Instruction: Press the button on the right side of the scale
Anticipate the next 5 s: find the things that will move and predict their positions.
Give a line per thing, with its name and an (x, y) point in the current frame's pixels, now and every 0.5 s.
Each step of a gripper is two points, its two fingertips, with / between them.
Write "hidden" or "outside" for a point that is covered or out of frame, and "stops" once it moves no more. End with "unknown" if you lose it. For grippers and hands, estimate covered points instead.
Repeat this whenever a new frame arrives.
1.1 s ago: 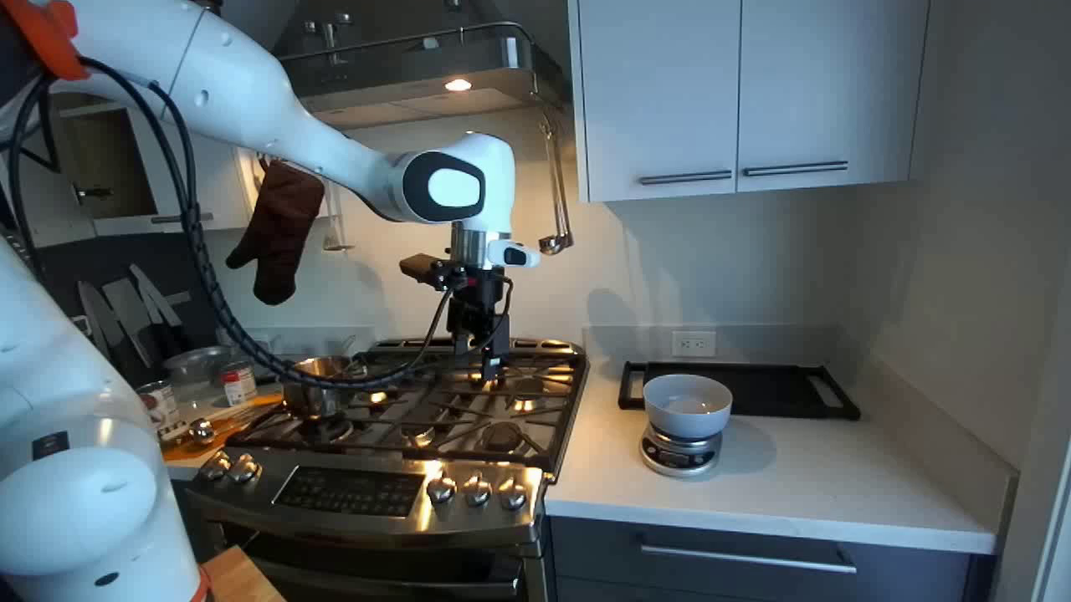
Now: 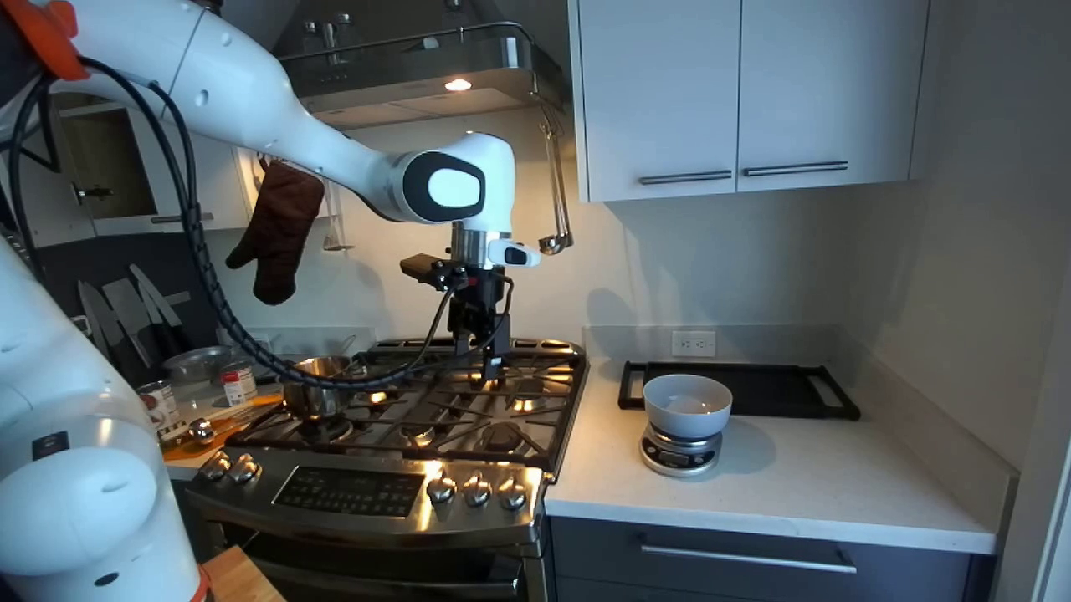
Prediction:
gripper: (490, 380)/(463, 364) (544, 384)/(502, 368) (617, 393)/(566, 382) (664, 400)/(614, 395) (674, 403)/(624, 399) (673, 407)/(623, 403) (678, 430)/(649, 427) (676, 449)/(675, 449) (689, 451)/(688, 451) (694, 453)/(694, 453) (696, 458)/(695, 458)

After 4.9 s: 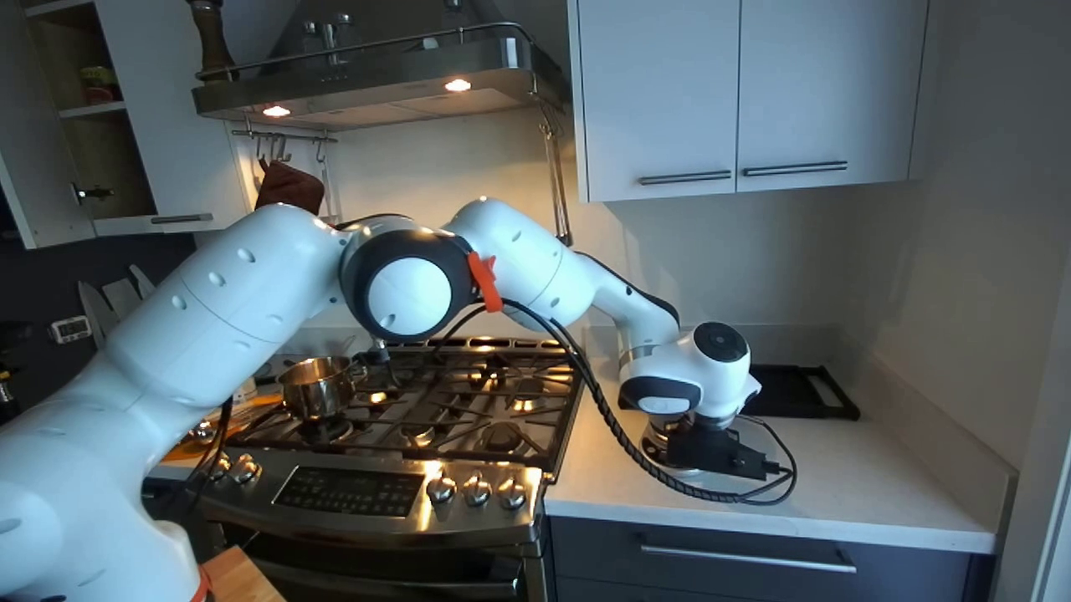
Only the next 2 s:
gripper: (696, 458)/(695, 458) (696, 458)/(696, 458) (696, 459)/(696, 459) (707, 451)/(707, 451) (719, 454)/(715, 453)

